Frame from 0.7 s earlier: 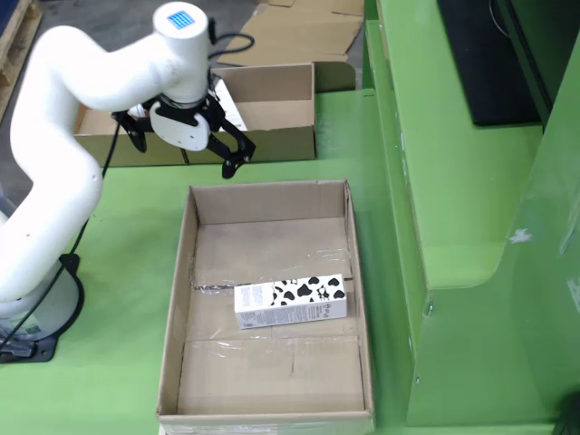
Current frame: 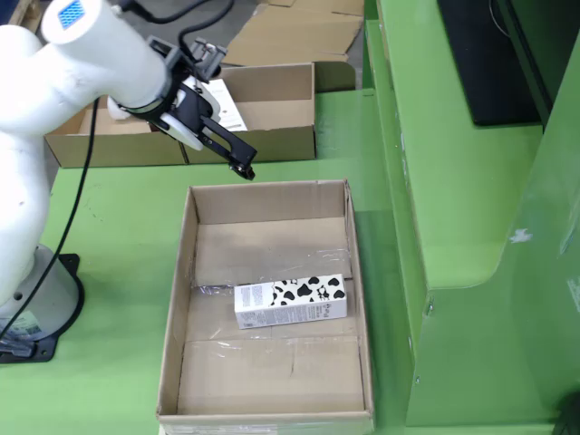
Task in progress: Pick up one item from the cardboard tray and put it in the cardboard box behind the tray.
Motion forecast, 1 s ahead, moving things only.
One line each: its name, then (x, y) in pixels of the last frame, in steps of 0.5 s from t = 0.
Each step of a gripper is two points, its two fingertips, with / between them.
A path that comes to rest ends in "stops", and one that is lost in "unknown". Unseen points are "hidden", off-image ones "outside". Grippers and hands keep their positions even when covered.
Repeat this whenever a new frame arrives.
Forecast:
robot's right gripper: (188, 148)/(251, 186) (175, 160)/(228, 211) (144, 187)/(171, 258)

